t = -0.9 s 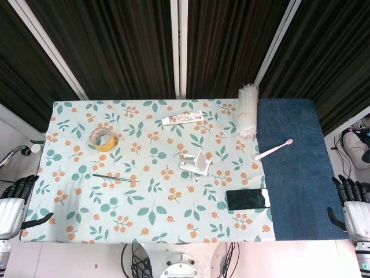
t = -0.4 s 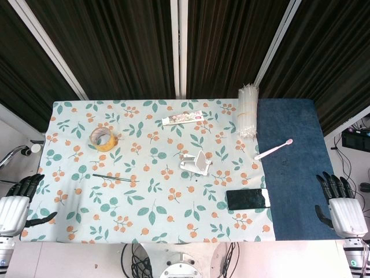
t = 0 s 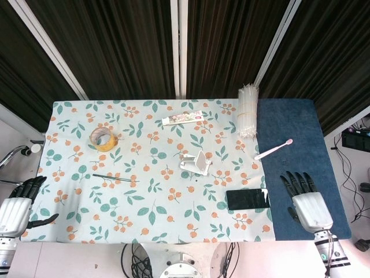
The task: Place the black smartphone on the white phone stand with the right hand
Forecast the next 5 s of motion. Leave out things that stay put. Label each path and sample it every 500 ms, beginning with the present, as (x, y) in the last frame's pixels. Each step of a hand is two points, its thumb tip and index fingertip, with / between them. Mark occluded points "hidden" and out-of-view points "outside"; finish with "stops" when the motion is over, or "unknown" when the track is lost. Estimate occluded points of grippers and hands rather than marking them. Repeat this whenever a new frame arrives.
black smartphone: (248, 199) (248, 199) (248, 199) (248, 199) (246, 198) (245, 197) (246, 193) (247, 186) (229, 168) (213, 158) (206, 156)
left robot hand: (58, 214)/(47, 177) (56, 217)/(45, 180) (55, 217)/(44, 180) (55, 217)/(43, 180) (54, 217)/(42, 180) (54, 217)/(42, 180) (54, 218)/(42, 181) (53, 217)/(41, 180) (54, 217)/(42, 180) (51, 218)/(39, 181) (51, 218)/(38, 181)
right robot hand: (289, 207)/(281, 176) (260, 211)/(251, 180) (252, 210)/(244, 180) (249, 210)/(241, 185) (246, 209)/(239, 187) (244, 207)/(238, 185) (243, 203)/(239, 181) (245, 197)/(243, 173) (226, 181)/(227, 155) (210, 170)/(209, 147) (201, 166)/(203, 146)

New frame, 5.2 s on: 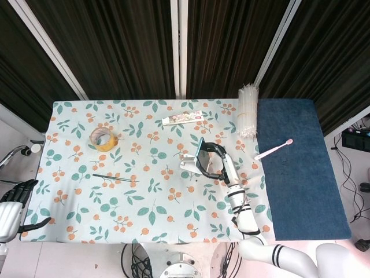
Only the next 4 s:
right robot hand: (197, 164)/(201, 145) (196, 164)/(199, 147) (195, 164)/(198, 148) (195, 164)/(198, 148) (198, 167)/(198, 148) (197, 169)/(199, 147) (202, 171)/(212, 139) (251, 181)/(258, 147) (308, 193)/(313, 159)

